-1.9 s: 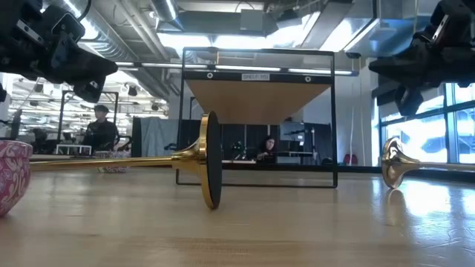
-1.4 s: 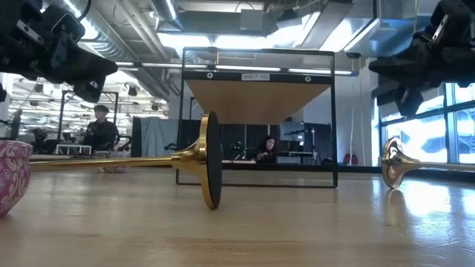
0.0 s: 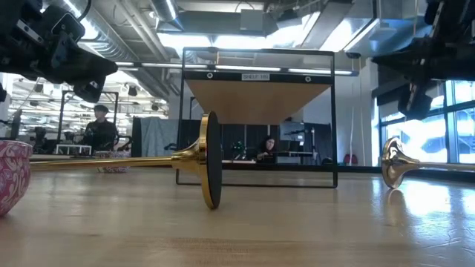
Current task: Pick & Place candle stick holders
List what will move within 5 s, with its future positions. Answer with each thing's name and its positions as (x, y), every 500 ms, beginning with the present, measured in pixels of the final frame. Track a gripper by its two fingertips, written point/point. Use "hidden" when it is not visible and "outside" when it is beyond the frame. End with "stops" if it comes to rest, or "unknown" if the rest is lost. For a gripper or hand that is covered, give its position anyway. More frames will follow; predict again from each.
robot's left gripper: (116, 70)/(115, 69) (130, 47)/(129, 46) outside outside outside (125, 36)/(121, 23) (133, 37)/(134, 24) (178, 5)/outside (206, 12)/(206, 12) (197, 54)/(197, 54) (195, 57)/(195, 57)
robot's right gripper: (372, 60)/(372, 60) (366, 57)/(366, 58) (367, 48)/(367, 48) (369, 40)/(369, 40) (370, 39)/(370, 39) (369, 41)/(369, 41) (369, 50)/(369, 50) (373, 27)/(368, 45) (370, 35)/(366, 53) stops

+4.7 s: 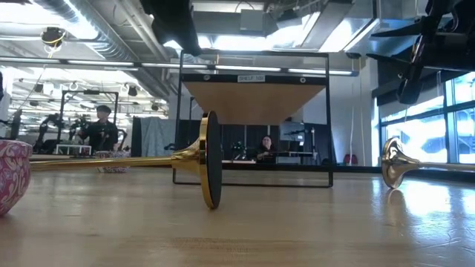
robot's left gripper: (198, 58)/(198, 58) (193, 4)/(193, 4) outside (149, 49)/(149, 49) (122, 119)/(122, 119) (127, 127)/(136, 124) (108, 147)/(122, 147) (106, 151)/(120, 153) (118, 146)/(131, 146) (104, 150)/(124, 152) (108, 160)/(125, 165)
robot's right gripper: (370, 37)/(366, 54) (370, 36)/(366, 54) (370, 38)/(366, 55) (368, 43)/(365, 60) (367, 50)/(364, 68) stops

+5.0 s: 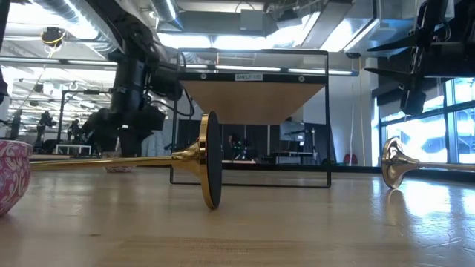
small pink patterned candle tin: (119, 162) (121, 162) (122, 159) (122, 153) (139, 121) (187, 71) (228, 63) (243, 70) hidden hidden hidden
robot's left gripper: (108, 160)/(125, 165) (115, 162)/(133, 165) (105, 170)/(122, 174) (107, 171)/(121, 175) (126, 131)/(139, 131) (189, 74)/(203, 61) (231, 79)/(236, 68) (239, 89)/(243, 83) (244, 98)/(247, 91) (242, 100)/(245, 93) (240, 104)/(243, 98)

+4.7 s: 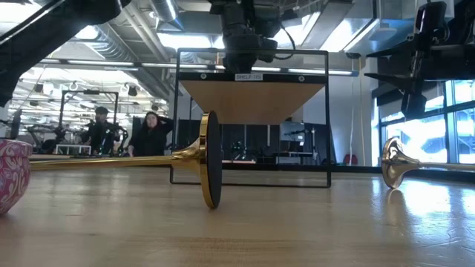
robot's left gripper: (241, 104)/(244, 97) (239, 104)/(241, 98) (238, 104)/(240, 99) (237, 104)/(240, 99) (236, 104)/(239, 100) (235, 104)/(239, 99) (227, 75)/(233, 67) (222, 30)/outside (219, 6)/outside outside outside
robot's right gripper: (365, 57)/(364, 74) (365, 57)/(364, 74) (365, 57)/(364, 74) (365, 57)/(364, 74) (365, 57)/(364, 75) (365, 58)/(364, 75) (365, 59)/(364, 76) (366, 57)/(364, 75) (366, 57)/(364, 75) (366, 57)/(364, 74) outside/(385, 7)

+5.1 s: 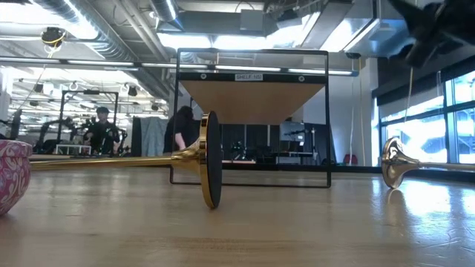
robot's left gripper: outside outside (164, 8)/(164, 8) (146, 42)/(146, 42) outside outside outside outside stops
robot's right gripper: outside outside (457, 37)/(463, 62) (435, 43)/(442, 66) outside outside (457, 131)/(460, 137) (454, 130)/(464, 138) (471, 151)/outside outside outside

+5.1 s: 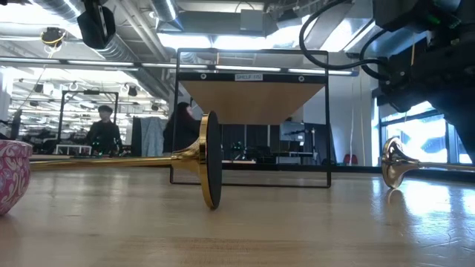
robot's right gripper: outside outside outside outside (459, 60)/(459, 87) outside outside outside outside outside outside

